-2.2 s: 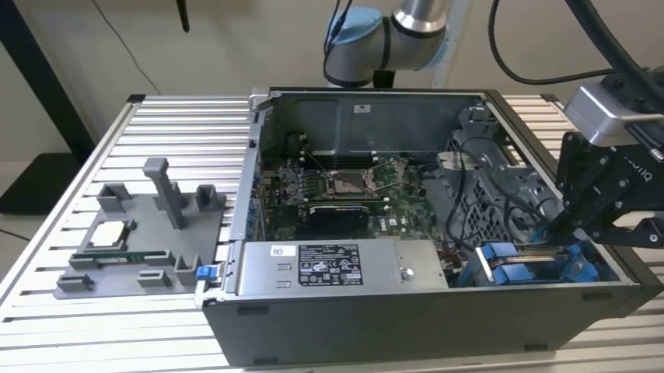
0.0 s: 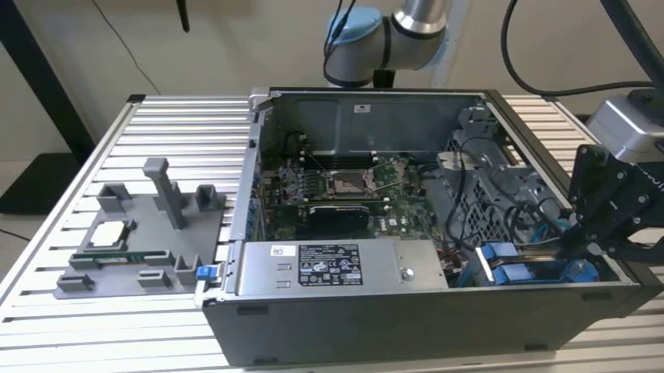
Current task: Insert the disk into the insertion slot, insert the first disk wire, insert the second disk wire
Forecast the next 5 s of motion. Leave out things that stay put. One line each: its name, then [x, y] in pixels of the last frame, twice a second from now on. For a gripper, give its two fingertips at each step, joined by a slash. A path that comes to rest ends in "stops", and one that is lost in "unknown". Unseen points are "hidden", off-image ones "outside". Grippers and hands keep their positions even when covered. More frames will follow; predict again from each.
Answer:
gripper: [573, 249]/[573, 249] [572, 250]/[572, 250] [570, 252]/[570, 252] [567, 248]/[567, 248] [565, 245]/[565, 245] [565, 244]/[565, 244] [563, 242]/[563, 242] [562, 241]/[562, 241] stops

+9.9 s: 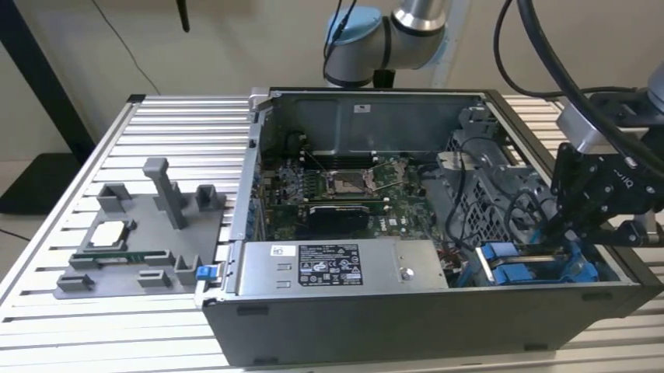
gripper: [554, 237]/[554, 237] [554, 238]/[554, 238] [553, 239]/[553, 239] [550, 243]/[550, 243] [549, 244]/[549, 244] [551, 241]/[551, 241] [551, 241]/[552, 241] [539, 208]/[575, 272] [538, 210]/[574, 273] [542, 203]/[580, 267] [546, 196]/[586, 261]

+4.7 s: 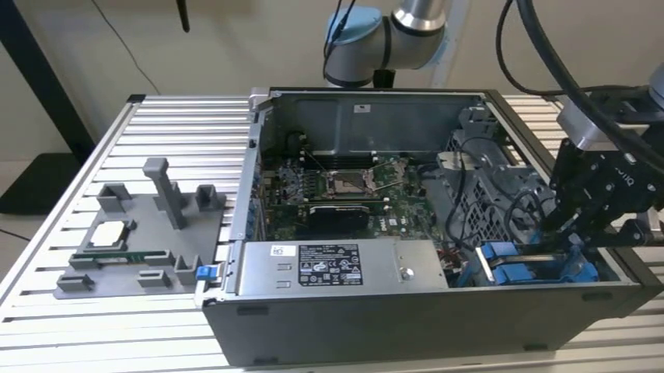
gripper: [544, 200]/[582, 264] [548, 194]/[588, 259] [554, 186]/[595, 251] [558, 180]/[601, 245] [561, 175]/[605, 241] [561, 174]/[606, 240] [563, 174]/[608, 239] [569, 174]/[615, 239] [576, 170]/[622, 233] [575, 172]/[620, 235] [573, 173]/[616, 235]

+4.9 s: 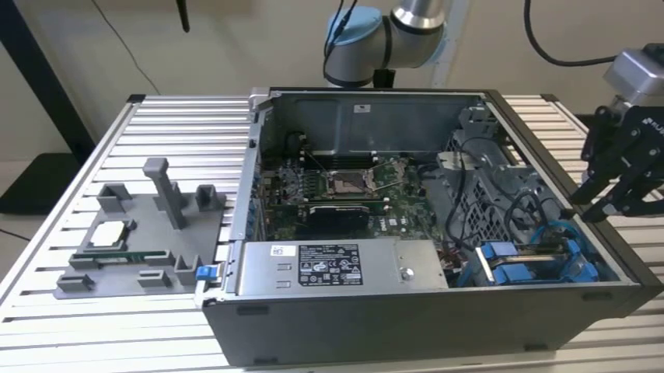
gripper: [573, 173]/[617, 235] [571, 174]/[613, 237] [566, 175]/[607, 237] [562, 177]/[601, 238] [561, 176]/[599, 237] [559, 170]/[594, 232] [557, 165]/[589, 227] [564, 201]/[564, 201] [565, 199]/[565, 199] [565, 193]/[565, 193] [565, 187]/[565, 187]

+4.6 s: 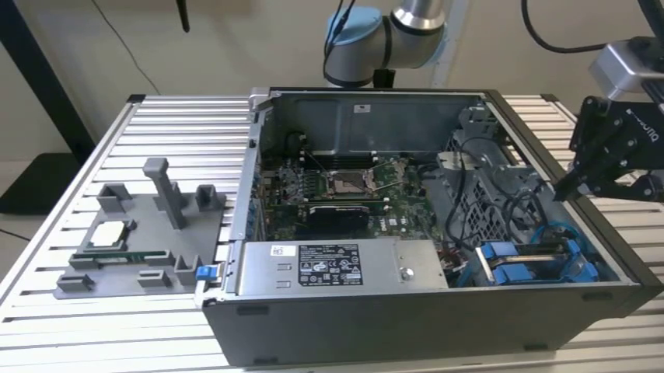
black disk power cable: [525, 202] [520, 202] [515, 202] [510, 201] [505, 201] [502, 202] [498, 204] [495, 206] [498, 209] [502, 212] [505, 215]
gripper: [565, 192]/[565, 192] [564, 185]/[564, 185] [556, 183]/[556, 183] [539, 183]/[539, 183] [521, 185]/[521, 185] [507, 187]/[507, 187] [498, 190]/[498, 190] [498, 194]/[498, 194] [500, 199]/[500, 199] [503, 205]/[503, 205] [513, 209]/[513, 209]

